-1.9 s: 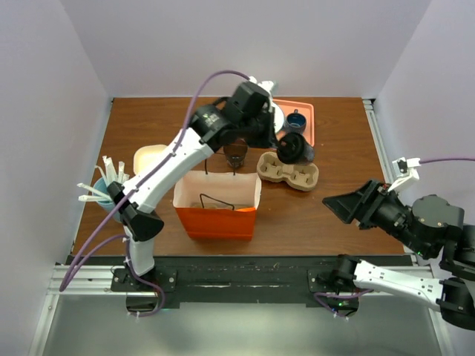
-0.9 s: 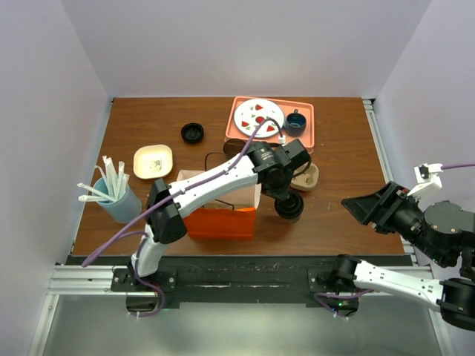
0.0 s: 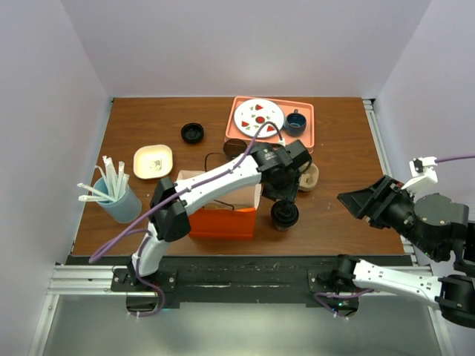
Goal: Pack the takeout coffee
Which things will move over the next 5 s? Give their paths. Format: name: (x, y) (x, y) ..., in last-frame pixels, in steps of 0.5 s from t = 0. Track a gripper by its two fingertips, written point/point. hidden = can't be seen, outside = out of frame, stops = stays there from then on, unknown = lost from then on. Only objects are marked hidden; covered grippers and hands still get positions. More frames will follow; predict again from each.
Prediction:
robot's left gripper: (276, 199)/(290, 202) (269, 130)/(289, 124) (187, 116)/(215, 110) (155, 144)/(183, 135) (159, 195)/(173, 189) (174, 190)/(181, 187) (175, 182)/(175, 182) (184, 184)/(184, 184) (186, 186)/(186, 186) stops
robot's right gripper: (337, 193)/(351, 197) (308, 203)/(325, 206) (278, 211)/(301, 211) (277, 202)/(300, 204) (283, 196)/(305, 197) (280, 198)/(303, 198) (279, 199)/(302, 200) (279, 204)/(302, 203) (277, 208)/(301, 208) (274, 211)/(298, 210) (275, 212)/(296, 210)

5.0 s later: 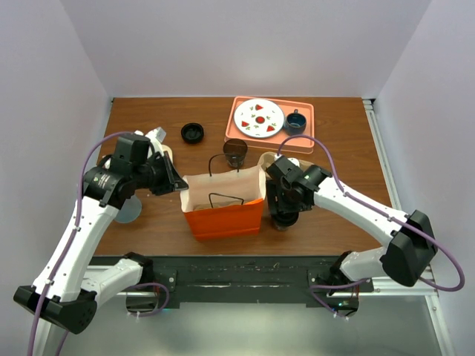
dark coffee cup with black lid: (284, 216) (293, 213) (299, 170) (274, 152) (252, 176) (245, 187) (244, 195) (244, 203) (243, 208) hidden hidden
orange paper bag: (223, 202) (224, 202) (224, 202) (229, 201) (236, 199) (239, 198) (239, 199) (239, 201) (240, 204) (244, 206) (247, 209)
robot's left gripper: (187, 186)/(187, 186) (183, 182)/(191, 180) (180, 187)/(187, 185) (190, 181)/(190, 181) (199, 176)/(199, 176) (204, 177)/(204, 177) (206, 182)/(206, 182) (196, 179)/(202, 180) (200, 185)/(207, 186) (206, 188)/(206, 188) (211, 189)/(217, 192)
robot's right gripper: (275, 212)/(296, 210) (283, 209)/(304, 207) (289, 168)/(313, 166) (280, 147)/(302, 137) (258, 179)/(273, 162) (248, 187)/(264, 167) (244, 203)/(259, 182) (243, 206)/(255, 185) (244, 210)/(256, 188) (243, 213)/(254, 191) (246, 215)/(254, 193)

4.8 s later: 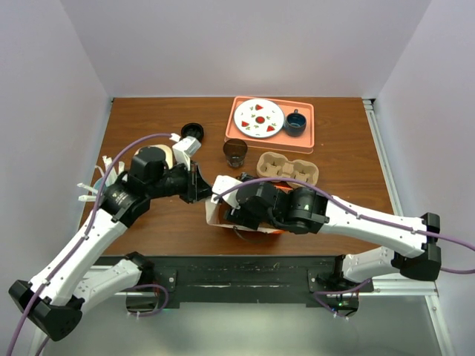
robot's left gripper: (216, 191)/(216, 191) (207, 194)/(213, 197) (212, 198)/(212, 198) (211, 193)/(212, 194) (212, 201)/(212, 201) (206, 206)/(211, 209) (206, 198)/(213, 201) (213, 197)/(213, 197) (215, 205)/(215, 205) (216, 209)/(216, 209) (216, 210)/(216, 210)
robot's right gripper: (243, 212)/(252, 189) (248, 218)/(257, 196) (245, 219)/(254, 198) (251, 220)/(257, 198) (258, 221)/(264, 200) (257, 221)/(263, 200) (257, 222)/(263, 201) (259, 223)/(265, 202) (262, 220)/(266, 199) (260, 219)/(260, 198) (256, 216)/(255, 195)

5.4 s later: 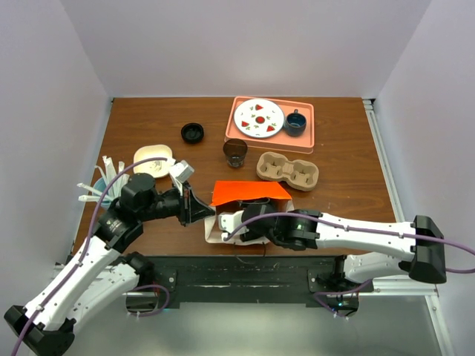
robot's left gripper: (215, 211)/(215, 211) (216, 214)/(216, 214) (216, 215)/(216, 215) (215, 215)/(215, 215) (215, 216)/(215, 216) (215, 217)/(215, 217) (216, 216)/(216, 216) (217, 206)/(217, 206) (217, 204)/(217, 204) (216, 201)/(217, 202) (216, 199)/(216, 199)
robot's right gripper: (258, 216)/(257, 195) (265, 218)/(263, 197) (261, 219)/(258, 199) (262, 220)/(259, 200) (261, 218)/(258, 198) (259, 214)/(256, 194) (259, 211)/(256, 192) (260, 211)/(257, 188) (261, 215)/(257, 188) (257, 217)/(252, 190) (250, 214)/(248, 186)

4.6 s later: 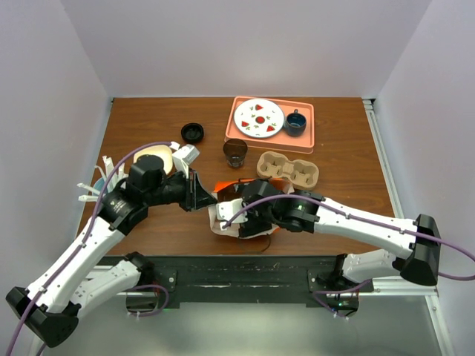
orange paper bag: (250, 208) (250, 204) (249, 199) (248, 192) (246, 189) stops
robot's left gripper: (216, 200)/(217, 200) (215, 198)/(216, 198) (215, 196)/(216, 197) (215, 189)/(220, 190) (203, 171)/(220, 173) (167, 150)/(196, 147) (116, 164)/(143, 153) (77, 188)/(96, 174) (80, 192)/(94, 180) (79, 185)/(89, 175) (76, 188)/(86, 178)
robot's right gripper: (254, 216)/(250, 188) (250, 213)/(248, 186) (249, 201)/(250, 177) (245, 181)/(250, 161) (238, 163)/(247, 145) (216, 144)/(233, 125) (209, 161)/(233, 136) (223, 165)/(246, 138) (233, 170)/(256, 143) (242, 173)/(265, 147) (245, 171)/(268, 145)

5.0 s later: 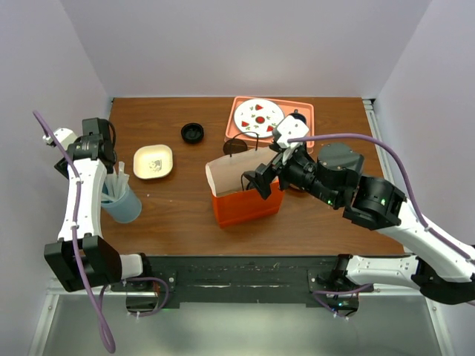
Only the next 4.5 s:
white wrapped straw: (99, 194) (99, 189) (93, 177) (105, 146) (150, 128) (181, 151) (213, 174) hidden hidden hidden
robot's left gripper: (76, 188)/(87, 177) (82, 181)/(82, 181) (69, 166)/(69, 166) (40, 114)/(40, 114) (118, 86)/(118, 86) (151, 104)/(151, 104) (193, 130)/(193, 130) (187, 130)/(201, 125) (180, 138)/(197, 138) (177, 147)/(194, 149)
robot's right gripper: (245, 171)/(268, 145) (242, 172)/(265, 145) (239, 170)/(263, 144) (244, 163)/(270, 139) (257, 143)/(288, 124) (259, 141)/(292, 125) (269, 144)/(302, 128) (256, 151)/(288, 141) (253, 157)/(284, 155) (263, 160)/(291, 163)

